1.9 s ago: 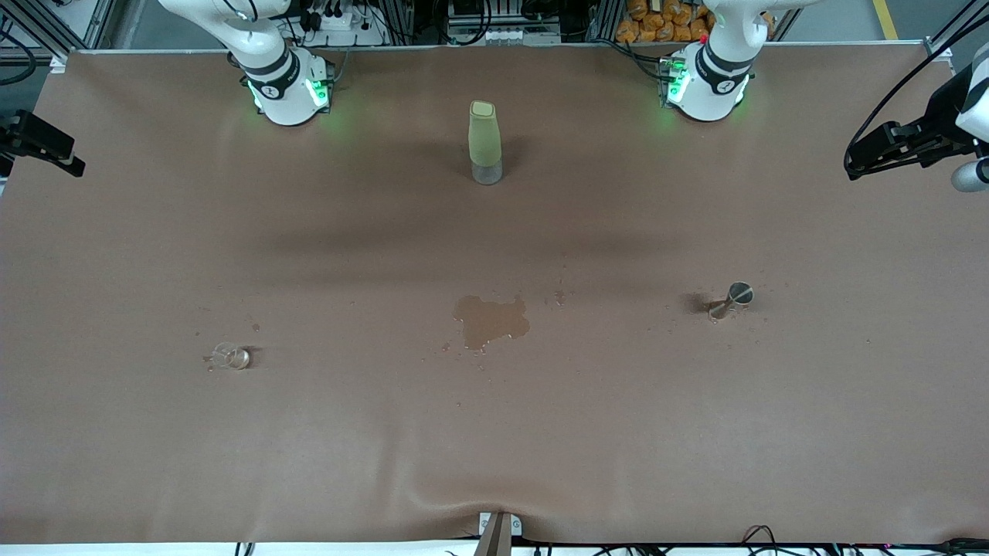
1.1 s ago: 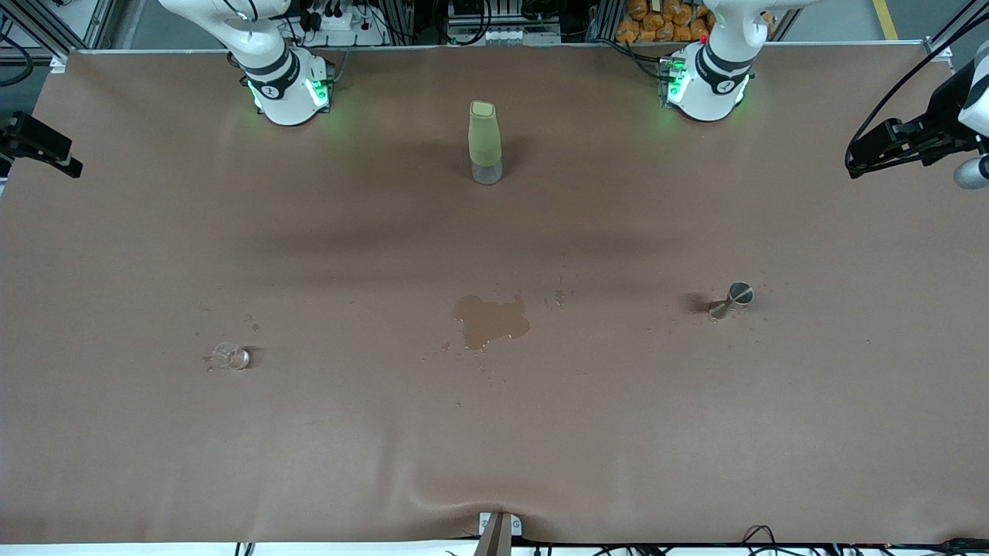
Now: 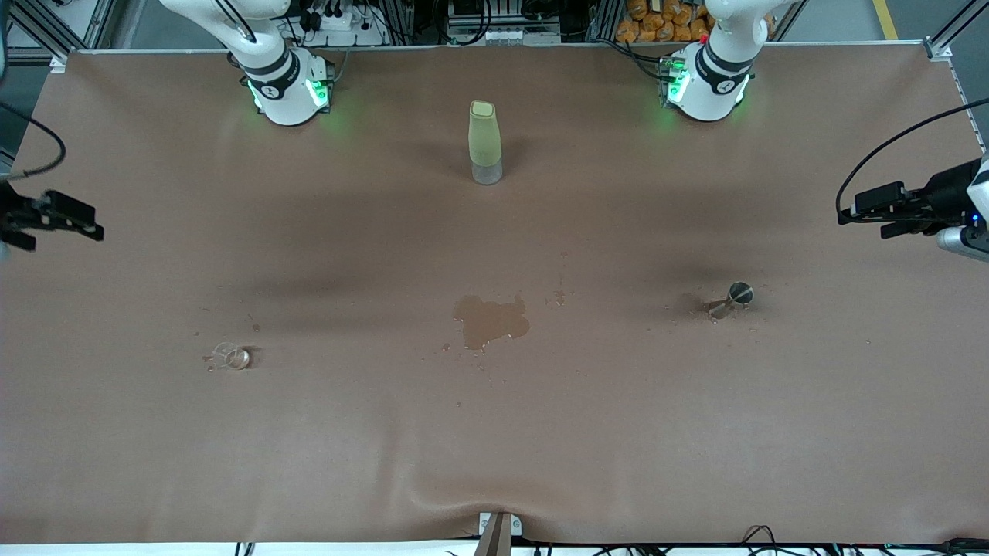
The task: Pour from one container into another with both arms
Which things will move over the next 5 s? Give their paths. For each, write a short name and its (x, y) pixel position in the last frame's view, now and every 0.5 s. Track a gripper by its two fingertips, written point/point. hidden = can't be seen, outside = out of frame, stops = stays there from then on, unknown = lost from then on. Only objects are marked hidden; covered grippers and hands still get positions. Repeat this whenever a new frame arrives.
robot's left gripper: (840, 221)/(880, 234) (836, 235)/(859, 259) (817, 250)/(828, 283) (781, 265)/(785, 304) (764, 275)/(767, 314) (742, 281)/(746, 313) (731, 283)/(734, 314) (723, 286)/(727, 315) (720, 289)/(723, 312) stops
robot's right gripper: (40, 245)/(102, 235) (71, 293)/(126, 268) (138, 340)/(171, 304) (160, 376)/(182, 333) (161, 388)/(182, 344) (198, 373)/(213, 332) (205, 373)/(221, 333) (217, 376)/(234, 337) (228, 379)/(246, 340) (241, 379)/(257, 340) (246, 378)/(261, 340)

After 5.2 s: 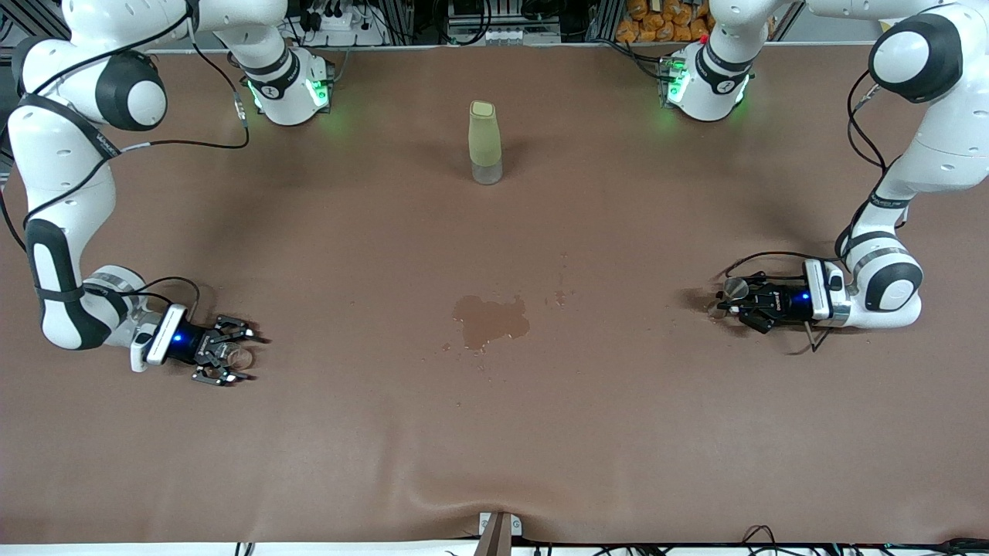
small clear glass: (232, 357) (233, 355) (235, 352) (251, 355) (296, 360) (342, 368) (382, 358) (420, 345) (458, 331) (467, 301) (476, 279)
metal jigger: (728, 297) (702, 298) (648, 301) (566, 309) (512, 325) (491, 342) (485, 345) (480, 344) stops
robot's left gripper: (718, 296)/(718, 305) (691, 296)/(690, 305) (645, 295)/(642, 304) (551, 306)/(549, 316) (505, 323)/(504, 334) (482, 344)/(483, 354) (479, 348)/(480, 359) (471, 348)/(473, 359) stops
robot's right gripper: (249, 377)/(262, 342) (260, 365)/(264, 355) (261, 363)/(264, 356) (277, 362)/(279, 355) (330, 363)/(330, 355) (373, 373)/(373, 364) (422, 375)/(423, 365) (449, 365)/(450, 355) (499, 337)/(501, 328) (506, 307)/(507, 298) (513, 279)/(515, 271)

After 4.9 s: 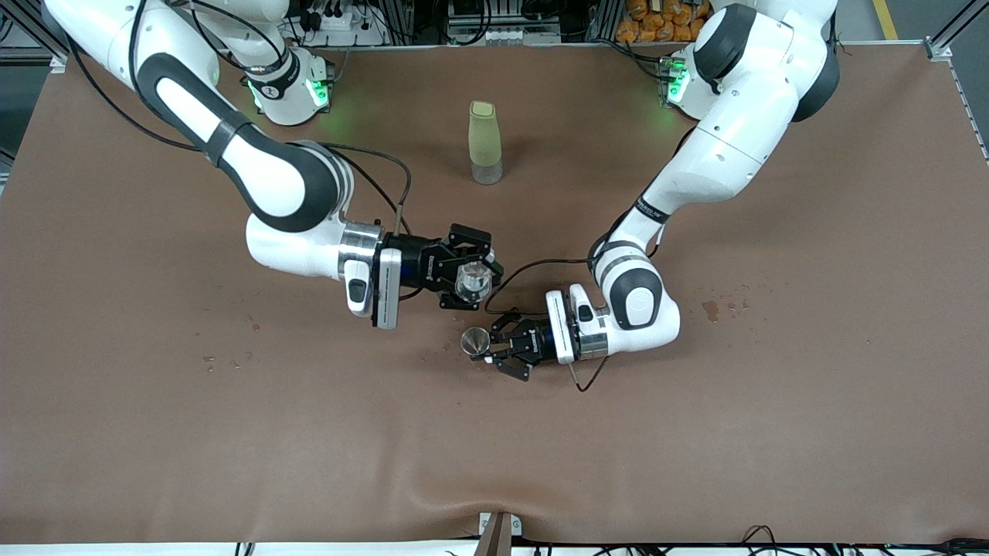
small clear glass: (474, 278) (479, 281) (477, 289) (476, 297) (476, 300) (476, 301) (471, 306) (474, 304) stops
robot's right gripper: (511, 282)/(513, 274) (515, 280)/(517, 274) (512, 288)/(514, 282) (510, 296)/(513, 292) (512, 295)/(515, 290) (513, 294)/(515, 290) (508, 298)/(510, 295) (511, 295)/(513, 292) (513, 294)/(515, 291) stops

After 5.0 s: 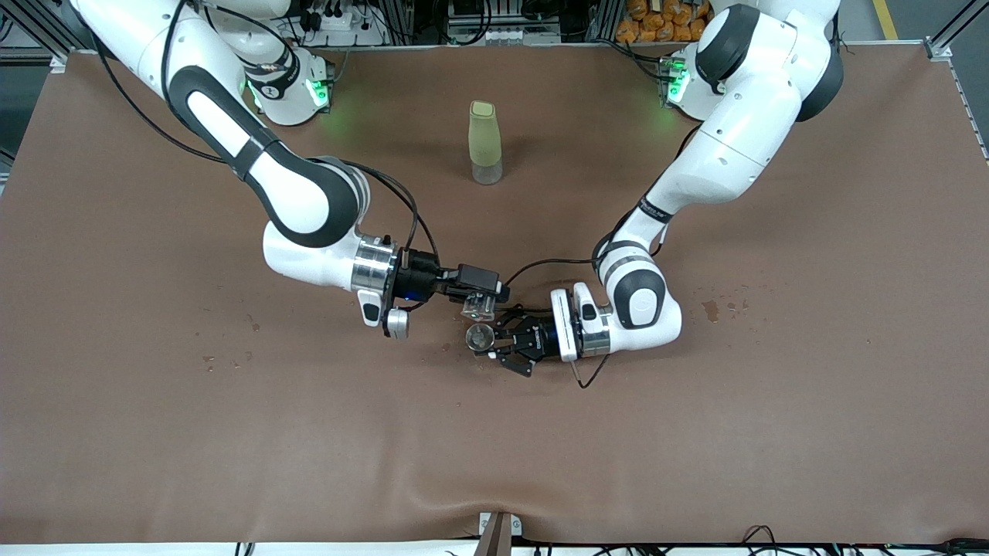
small clear glass: (479, 307) (484, 312) (478, 319) (477, 321) (476, 320) (465, 328) (435, 349) (373, 363) (297, 361) (231, 361) (198, 358)
metal jigger: (481, 338) (481, 338) (481, 338) (481, 338) (485, 341) (488, 342) (511, 338) (571, 327) (631, 316) (691, 305) (732, 298)
robot's left gripper: (472, 342)/(474, 353) (472, 341)/(473, 351) (472, 340)/(473, 351) (472, 341)/(474, 351) (476, 344)/(477, 354) (479, 344)/(481, 354) (502, 340)/(503, 350) (559, 329)/(558, 339) (617, 316)/(616, 326) (676, 302)/(675, 312) (723, 290)/(721, 299)
robot's right gripper: (517, 298)/(519, 296) (522, 304)/(524, 302) (517, 311)/(518, 310) (516, 312)/(517, 312) (518, 311)/(518, 310) (507, 321)/(508, 319) (471, 348)/(473, 343) (408, 363)/(410, 357) (329, 363)/(331, 356) (261, 364)/(263, 358) (228, 362)/(231, 356)

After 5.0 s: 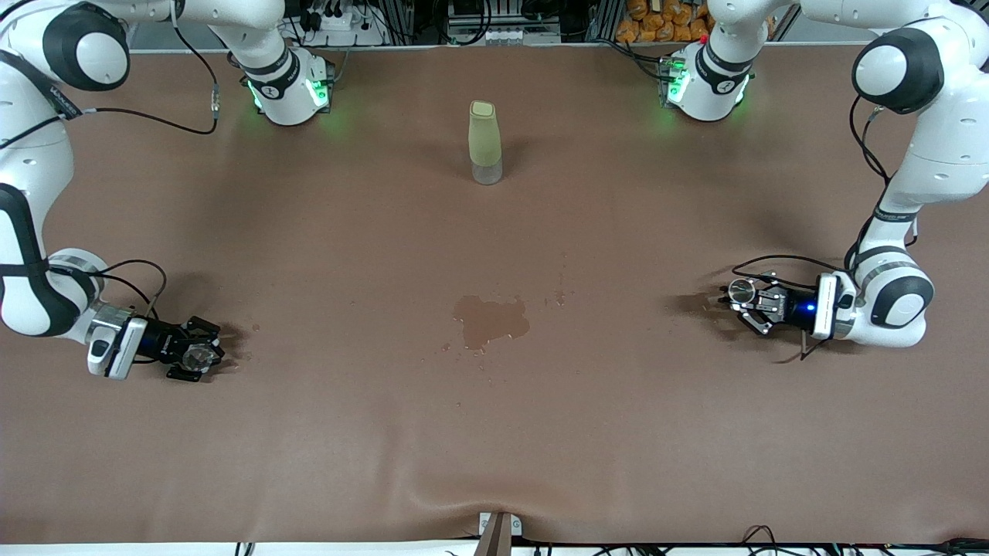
robot's left gripper: (721, 290)/(720, 299) (720, 288)/(718, 297) (725, 290)/(724, 299) (722, 291)/(721, 300) (724, 291)/(723, 301) (732, 280)/(730, 315) (780, 280)/(777, 320) (823, 276)/(820, 314) (871, 264)/(880, 303) (879, 243)/(910, 277) (843, 225)/(894, 247)
robot's right gripper: (228, 362)/(230, 356) (228, 367)/(233, 355) (210, 376)/(225, 340) (206, 370)/(218, 332) (191, 370)/(203, 332) (208, 382)/(219, 342) (208, 379)/(227, 341) (197, 351)/(230, 316) (143, 286)/(190, 262) (91, 229)/(144, 221) (48, 200)/(107, 199)

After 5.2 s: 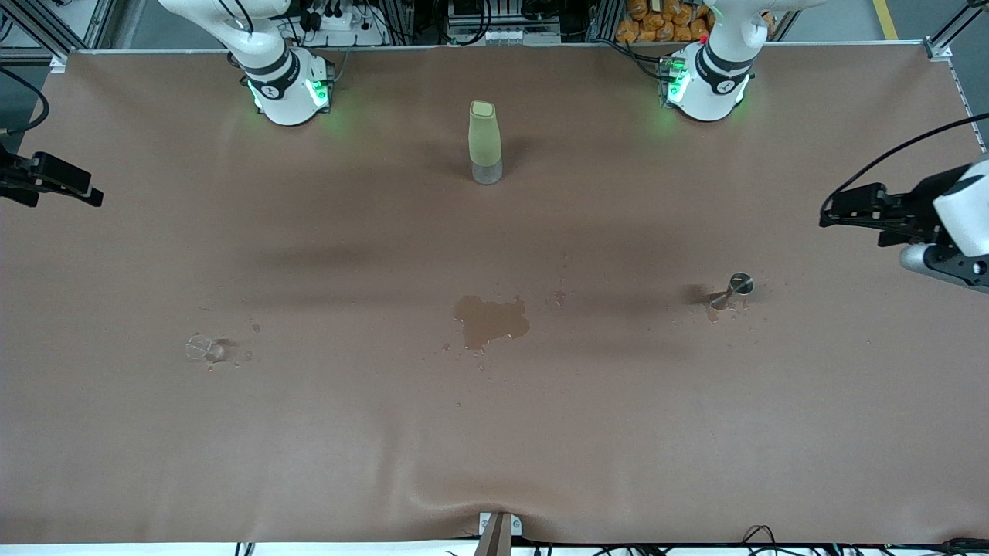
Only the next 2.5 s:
robot's left gripper: (823, 222)/(877, 240) (790, 228)/(848, 238) (828, 216)/(891, 223) (833, 210)/(894, 209) (826, 204)/(887, 195) (827, 198)/(888, 188)

